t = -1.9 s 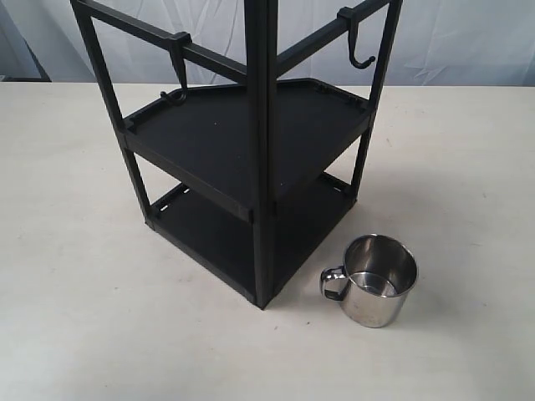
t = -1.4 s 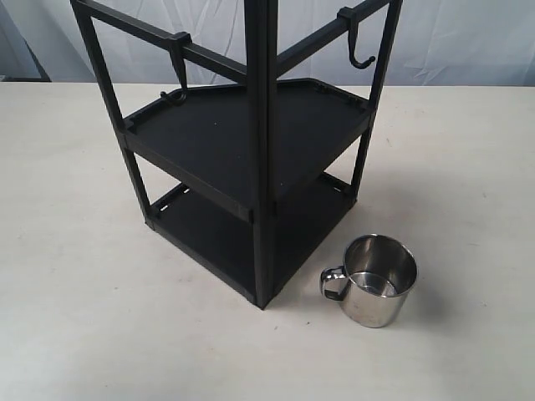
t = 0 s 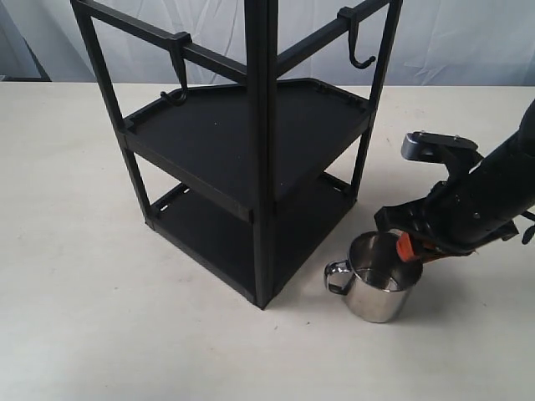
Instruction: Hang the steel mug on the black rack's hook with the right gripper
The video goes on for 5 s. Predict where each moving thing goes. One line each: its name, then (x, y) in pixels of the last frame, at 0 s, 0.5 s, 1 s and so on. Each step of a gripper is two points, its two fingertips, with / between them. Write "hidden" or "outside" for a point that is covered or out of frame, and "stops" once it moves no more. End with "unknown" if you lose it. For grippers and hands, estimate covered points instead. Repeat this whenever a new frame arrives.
steel mug: (379, 277) (363, 282) (253, 238) (164, 143) (174, 141) (184, 138) (191, 140) (188, 148) (184, 157) (190, 154) (201, 152)
black rack with hooks: (248, 150) (248, 150) (248, 150) (248, 150) (251, 149) (254, 148) (257, 147) stops
robot's right gripper: (398, 257)/(412, 258) (398, 276)/(401, 276) (303, 253)/(304, 254) (214, 176)/(216, 178) (209, 172)/(211, 174) (233, 172)/(235, 175) (232, 176)/(234, 179) (223, 227)/(224, 230) (217, 184)/(218, 187) (215, 209)/(216, 212) (238, 196)/(239, 200)

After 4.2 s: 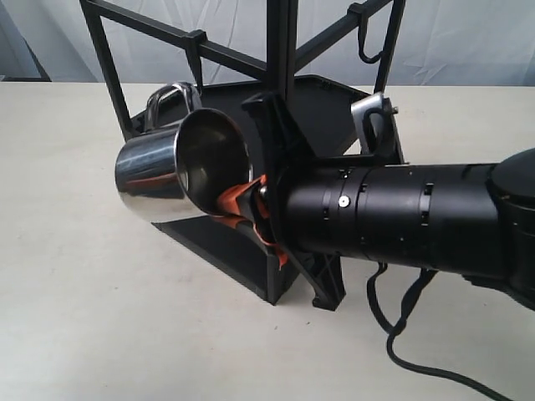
steel mug: (183, 160) (194, 149) (206, 168) (214, 170) (201, 160) (204, 165) stops
robot's right gripper: (218, 202)/(219, 205) (216, 208)/(217, 211) (242, 212)/(243, 215) (248, 205)/(257, 220) (241, 187)/(263, 220) (261, 177)/(265, 180) (271, 200)/(272, 200) (444, 149)/(445, 149) outside outside outside

